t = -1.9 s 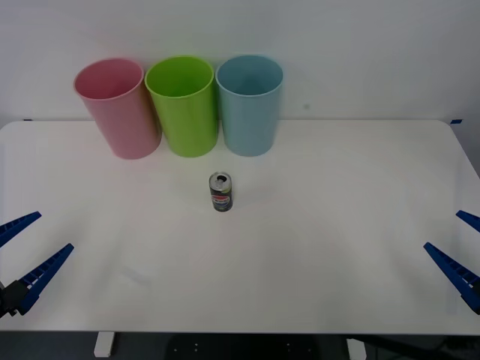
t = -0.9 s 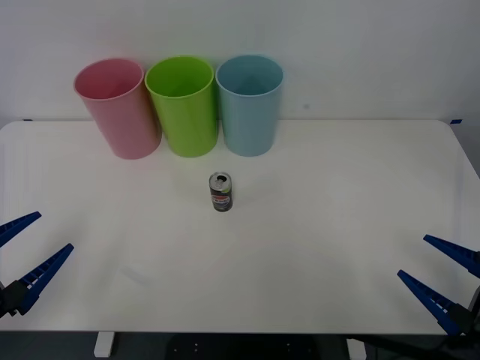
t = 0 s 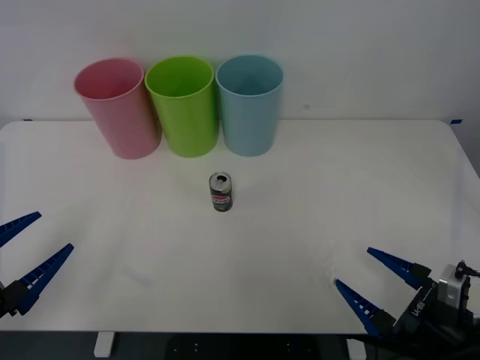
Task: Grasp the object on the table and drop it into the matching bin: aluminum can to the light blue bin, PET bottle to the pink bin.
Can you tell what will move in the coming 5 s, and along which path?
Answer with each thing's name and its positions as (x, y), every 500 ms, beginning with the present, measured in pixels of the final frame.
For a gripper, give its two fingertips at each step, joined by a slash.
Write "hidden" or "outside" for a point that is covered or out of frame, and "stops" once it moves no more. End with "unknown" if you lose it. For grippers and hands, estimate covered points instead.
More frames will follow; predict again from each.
robot's right gripper: (338, 280)/(368, 251) (310, 271)/(344, 246) (286, 259)/(322, 237) (264, 240)/(304, 223) (248, 231)/(289, 214) (232, 222)/(270, 206) (220, 218)/(258, 202) (209, 207)/(247, 193) (206, 199)/(243, 186) (208, 193)/(245, 181) (210, 193)/(244, 181)

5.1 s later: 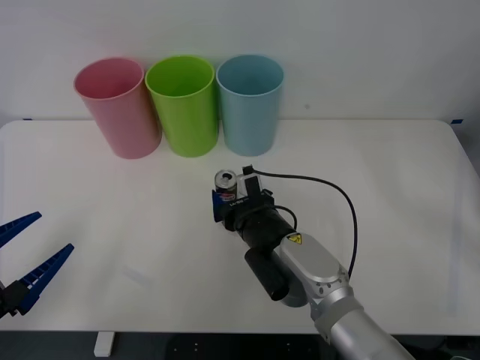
black Pepsi can: (227, 190) (229, 188) (245, 183) (262, 177) (284, 166) (305, 137) (318, 98) (313, 62) (285, 38) (267, 32) (254, 35)
robot's right gripper: (213, 191)/(241, 182) (224, 188)/(227, 187) (225, 183)/(228, 182) (250, 177)/(252, 176) (273, 160)/(276, 160) (292, 133)/(294, 132) (309, 96)/(311, 95) (301, 52)/(303, 51) (273, 31)/(275, 31) (259, 26)/(261, 27) (246, 33)/(249, 33)

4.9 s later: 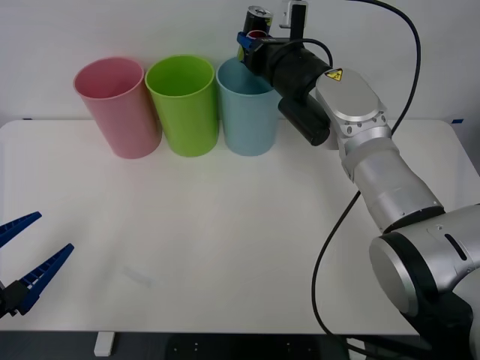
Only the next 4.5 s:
robot's right gripper: (247, 32)/(249, 32) (246, 32)/(252, 32) (230, 33)/(270, 31) (235, 30)/(276, 27) (253, 55)/(294, 43) (278, 115)/(317, 93) (311, 181)/(348, 149) (353, 237)/(384, 196) (387, 241)/(420, 206) (401, 238)/(435, 206)

